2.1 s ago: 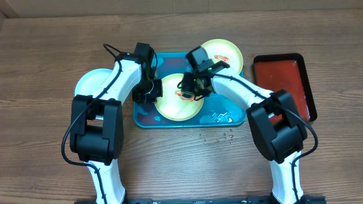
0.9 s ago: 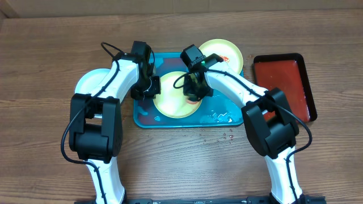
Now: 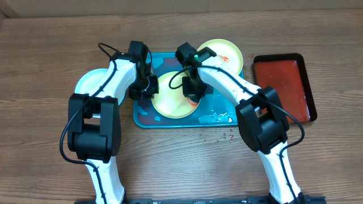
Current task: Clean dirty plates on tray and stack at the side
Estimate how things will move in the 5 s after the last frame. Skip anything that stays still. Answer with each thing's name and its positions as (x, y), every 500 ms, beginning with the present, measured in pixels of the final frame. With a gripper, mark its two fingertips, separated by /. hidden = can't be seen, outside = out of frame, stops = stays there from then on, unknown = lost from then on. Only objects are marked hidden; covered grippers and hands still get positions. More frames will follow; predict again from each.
yellow plate: (176, 95) (177, 94) (178, 94) (179, 94) (178, 93) (178, 99) (176, 97) (172, 89) (166, 79) (160, 69) (153, 72)
pink and dark green sponge: (194, 96) (193, 99) (192, 101) (196, 97) (180, 80) (174, 100) (190, 89) (208, 76) (226, 62) (240, 50) (240, 50)
robot's left gripper: (153, 97)/(153, 97) (152, 97)/(152, 97) (153, 97)/(153, 97) (155, 97)/(155, 97) (154, 97)/(155, 97) (154, 98)/(154, 98) (154, 98)/(154, 98) (145, 84)/(145, 84) (136, 80)/(136, 80) (146, 67)/(146, 67) (148, 63)/(148, 63)
robot's right gripper: (196, 96)/(196, 96) (172, 85)/(172, 85) (166, 107)/(166, 107) (198, 97)/(198, 97) (179, 79)/(179, 79) (171, 103)/(171, 103) (202, 96)/(202, 96) (213, 60)/(213, 60) (238, 51)/(238, 51) (243, 53)/(243, 53) (242, 53)/(243, 53)

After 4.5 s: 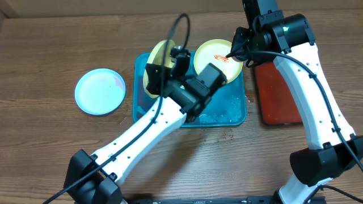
yellow plate: (160, 69) (153, 72) (145, 76) (135, 81) (110, 87) (99, 90) stops
robot's left gripper: (146, 67)/(146, 67) (148, 63)/(148, 63) (153, 80)/(153, 80) (93, 84)/(93, 84) (73, 97)/(73, 97) (76, 100)/(86, 93) (135, 54)/(148, 52) (193, 67)/(210, 66) (190, 62)/(200, 60) (191, 67)/(197, 66) (193, 67)/(195, 66)

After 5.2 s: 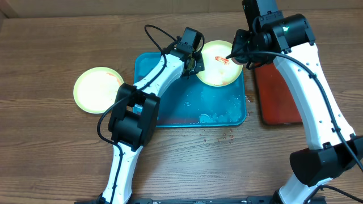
yellow plate: (218, 63) (201, 79) (191, 87) (191, 89) (191, 91) (192, 93) stops
pink and dark green sponge: (240, 51) (231, 53) (205, 71) (204, 87) (200, 94) (196, 101) (196, 103) (202, 83) (187, 91) (201, 95) (199, 91)
robot's left gripper: (194, 67)/(194, 67) (170, 80)/(171, 80) (167, 84)/(167, 84) (167, 89)/(167, 89) (168, 93)/(168, 93) (168, 94)/(168, 94) (170, 95)/(170, 95) stops
robot's right gripper: (243, 55)/(243, 55) (231, 55)/(231, 55) (204, 76)/(204, 76) (205, 90)/(205, 90) (197, 87)/(197, 87) (179, 93)/(179, 93) (199, 106)/(199, 106) (202, 82)/(202, 82) (179, 94)/(179, 94) (207, 102)/(207, 102) (196, 81)/(196, 81)

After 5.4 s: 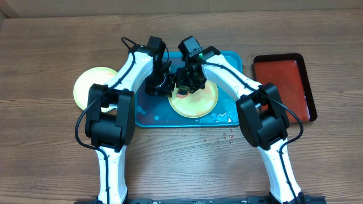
yellow plate: (193, 95) (194, 97) (190, 87) (180, 71) (174, 61) (169, 52) (164, 54) (150, 64) (93, 80) (99, 90) (99, 90)
pink and dark green sponge: (183, 88) (196, 93) (223, 67) (237, 53) (241, 52) (243, 52) (243, 53) (243, 53) (243, 53) (244, 53) (257, 54)
robot's left gripper: (171, 96)/(171, 96) (172, 96)/(172, 96) (166, 88)/(167, 88) (151, 62)/(152, 62) (154, 56)/(154, 56) (154, 50)/(154, 50) (158, 58)/(159, 58) (117, 64)/(117, 64) (73, 98)/(73, 98) (76, 105)/(84, 97) (88, 84)/(100, 77)
robot's right gripper: (181, 92)/(181, 92) (197, 103)/(197, 103) (222, 69)/(223, 69) (241, 60)/(241, 60) (244, 59)/(244, 59) (246, 59)/(246, 59) (246, 59)/(246, 59) (246, 60)/(246, 60) (246, 60)/(246, 60) (246, 60)/(246, 60) (264, 57)/(264, 57)

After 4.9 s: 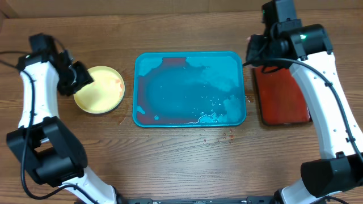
pink and dark green sponge: (252, 52) (282, 67) (280, 83) (279, 89) stops
robot's left gripper: (83, 88)/(94, 80) (123, 73)/(138, 71) (123, 72)/(148, 70) stops
robot's right gripper: (257, 58)/(257, 58) (282, 77)/(282, 77) (278, 91)/(286, 90) (284, 73)/(308, 72) (305, 103)/(355, 96) (280, 129)/(323, 115) (268, 119)/(305, 105) (263, 114)/(300, 99) (259, 119)/(293, 108) (258, 120)/(291, 112) (259, 119)/(291, 113)

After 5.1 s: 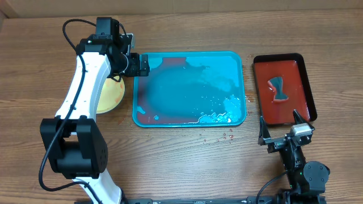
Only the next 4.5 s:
robot's left gripper: (123, 72)/(148, 70) (123, 72)/(148, 70) (123, 72)/(148, 70) (114, 58)/(142, 57) (90, 64)/(126, 65) (75, 76)/(115, 77) (89, 97)/(124, 99) (93, 114)/(127, 115) (100, 114)/(133, 119) (108, 116)/(138, 124)

